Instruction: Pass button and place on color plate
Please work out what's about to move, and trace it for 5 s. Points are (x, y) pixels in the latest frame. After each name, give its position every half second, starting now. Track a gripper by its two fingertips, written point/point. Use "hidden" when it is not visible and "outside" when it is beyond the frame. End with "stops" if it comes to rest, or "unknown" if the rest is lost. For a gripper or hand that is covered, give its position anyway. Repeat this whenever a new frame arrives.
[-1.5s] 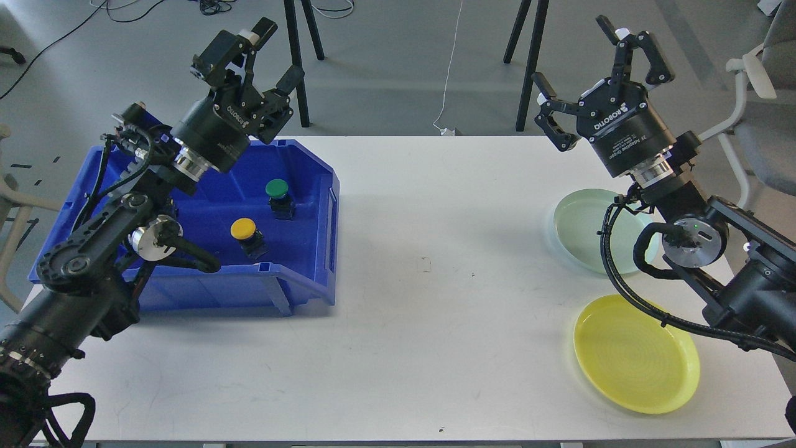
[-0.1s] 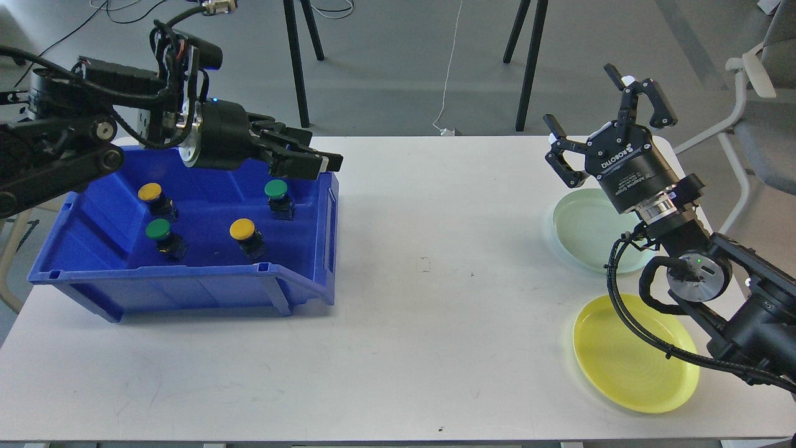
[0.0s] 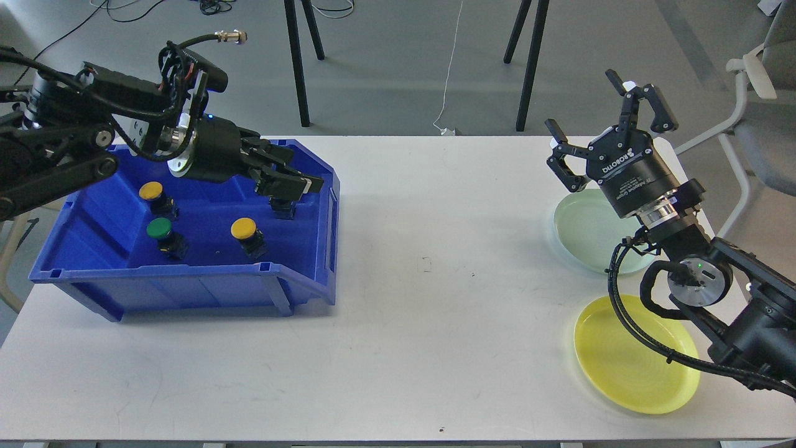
yellow push button: (247, 238) (247, 238) (247, 238) (247, 238) (247, 238) (246, 236) (241, 230) (304, 120) (362, 124) (380, 146) (383, 149)
robot's left gripper: (315, 183)/(285, 160) (287, 205)/(257, 182) (275, 221)/(245, 201) (272, 228)/(241, 209) (267, 233)/(237, 215) (257, 235)/(239, 223) (240, 227)/(239, 226) (293, 110)/(292, 110) (351, 126)/(352, 129) (372, 149)/(373, 153) (372, 150)/(372, 153)
robot's right gripper: (607, 74)/(552, 118) (608, 81)/(553, 125) (607, 84)/(553, 128) (607, 87)/(553, 130) (606, 93)/(552, 135) (608, 94)/(554, 137) (608, 97)/(554, 139) (635, 76)/(571, 117) (548, 103)/(511, 149) (426, 121)/(399, 168) (404, 117)/(377, 164)

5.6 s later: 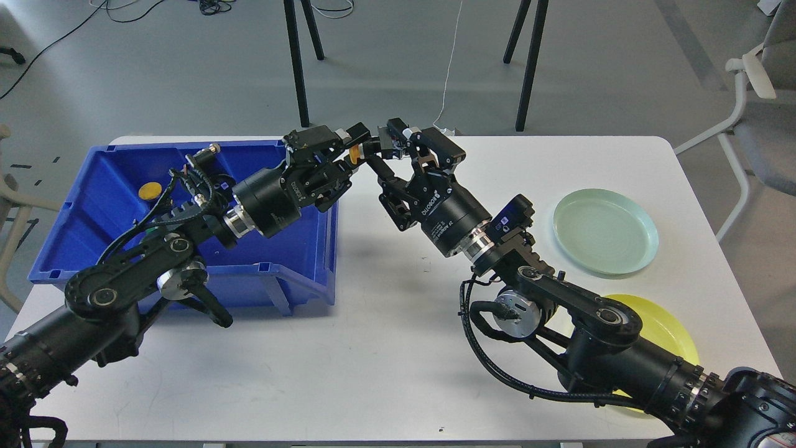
yellow push button: (381, 148) (379, 148) (384, 150) (398, 155) (536, 218) (636, 301) (641, 327) (641, 320) stops
robot's left gripper: (370, 149)/(371, 153) (368, 148)/(371, 160) (359, 139)/(367, 174) (354, 137)/(363, 174) (354, 137)/(363, 173) (354, 137)/(363, 173) (353, 140)/(362, 176) (315, 114)/(320, 150) (212, 199)/(179, 185) (175, 218)/(139, 204) (173, 228)/(137, 216)
robot's right gripper: (381, 131)/(376, 141) (383, 133)/(383, 133) (381, 136)/(381, 136) (404, 152)/(404, 152) (583, 184)/(582, 185) (650, 322)/(643, 330) (666, 318)/(638, 347) (671, 257)/(623, 294) (663, 190)/(608, 227) (662, 198)/(608, 235) (662, 201)/(608, 238)

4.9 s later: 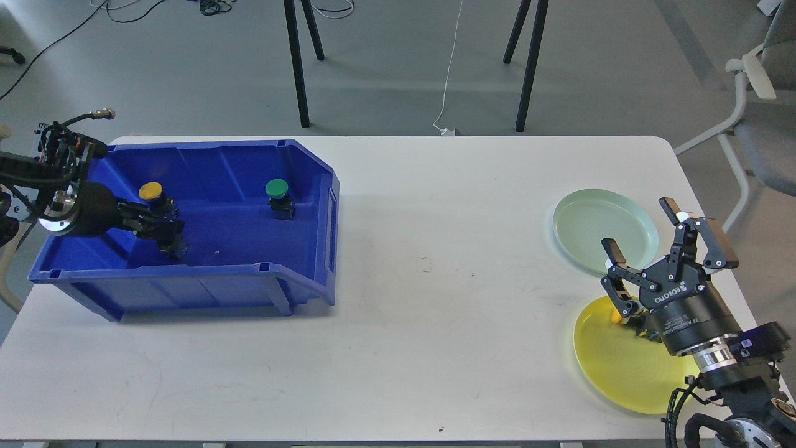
green push button: (165, 239) (167, 239) (168, 240) (270, 230) (409, 213) (418, 210) (413, 210) (409, 210) (406, 211) (423, 212) (584, 203)
robot's left gripper: (176, 227)/(141, 215) (175, 235)/(140, 224) (165, 236)/(159, 234) (184, 198)/(178, 197) (394, 207)/(392, 211) (395, 207)/(393, 212) (395, 206)/(393, 212) (391, 202)/(389, 209) (389, 194)/(382, 218) (383, 185)/(377, 215) (380, 182)/(375, 212)
robot's right gripper: (662, 200)/(608, 237) (662, 207)/(608, 244) (662, 211)/(609, 247) (664, 210)/(611, 246) (640, 156)/(591, 193) (454, 189)/(434, 228) (429, 189)/(405, 227) (417, 201)/(415, 205) (414, 203)/(414, 204) (436, 204)/(436, 205) (644, 191)/(643, 192)

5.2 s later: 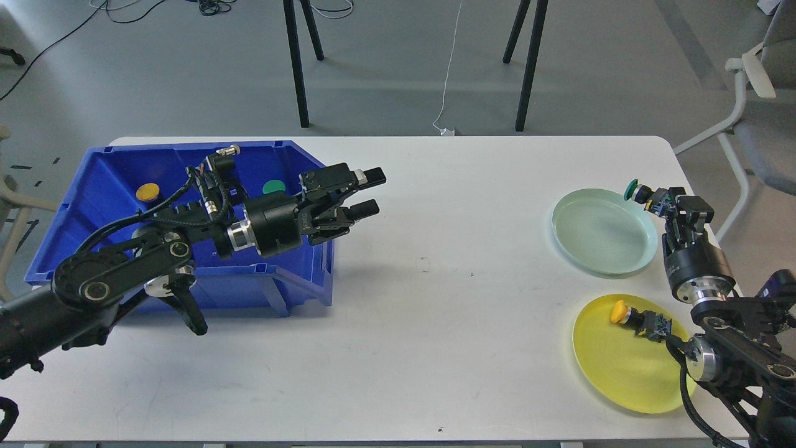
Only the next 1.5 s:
green push button: (652, 199) (639, 217) (612, 242) (603, 249)
robot's left gripper: (380, 182)/(375, 212) (379, 182)/(374, 213) (379, 182)/(374, 212) (300, 50)/(323, 96)
robot's right gripper: (674, 191)/(671, 197) (668, 194)/(660, 213) (664, 196)/(648, 232) (609, 81)/(560, 125)

